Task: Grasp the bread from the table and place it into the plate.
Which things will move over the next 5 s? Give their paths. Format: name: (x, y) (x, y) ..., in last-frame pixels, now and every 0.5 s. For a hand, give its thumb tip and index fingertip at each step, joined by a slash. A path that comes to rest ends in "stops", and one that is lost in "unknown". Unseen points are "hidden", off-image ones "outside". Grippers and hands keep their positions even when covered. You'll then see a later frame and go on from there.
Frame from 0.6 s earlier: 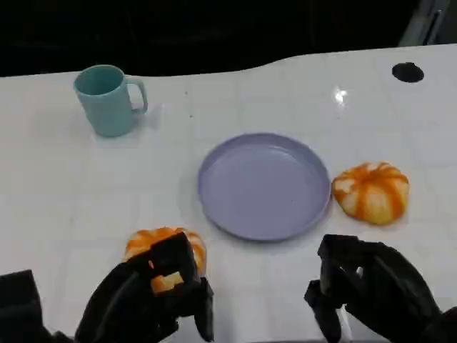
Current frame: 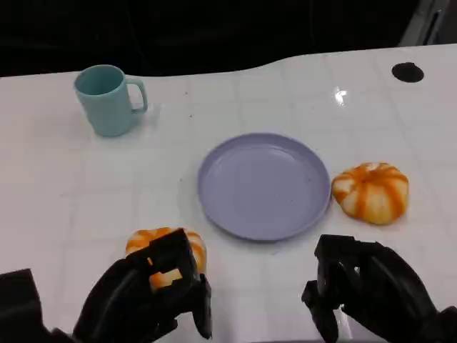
orange striped bread: (165, 263) (165, 263) (165, 263) (165, 263) (167, 262) (172, 255) (162, 237) (154, 201) (184, 169) (235, 164) (252, 159)
left black robot hand: (208, 337)/(198, 280) (190, 327)/(195, 256) (172, 317)/(192, 232) (157, 308)/(187, 217) (153, 300)/(177, 237) (158, 290)/(181, 237) (152, 272)/(168, 223) (144, 240)/(160, 189) (172, 211)/(189, 159) (220, 203)/(240, 154) (233, 198)/(257, 153)

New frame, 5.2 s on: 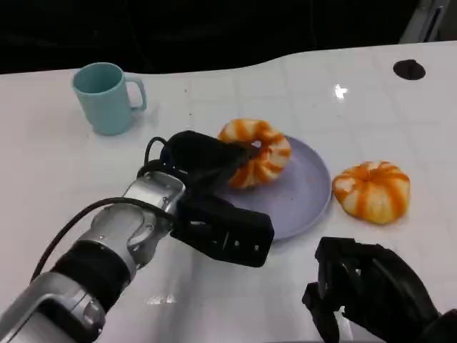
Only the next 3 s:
orange striped bread: (253, 154) (251, 163) (249, 172) (248, 179) (250, 177) stops
left black robot hand: (232, 194)/(258, 152) (231, 197)/(258, 155) (230, 201)/(257, 159) (228, 204)/(252, 166) (222, 209)/(228, 191) (216, 222)/(208, 221) (210, 270)/(203, 276)

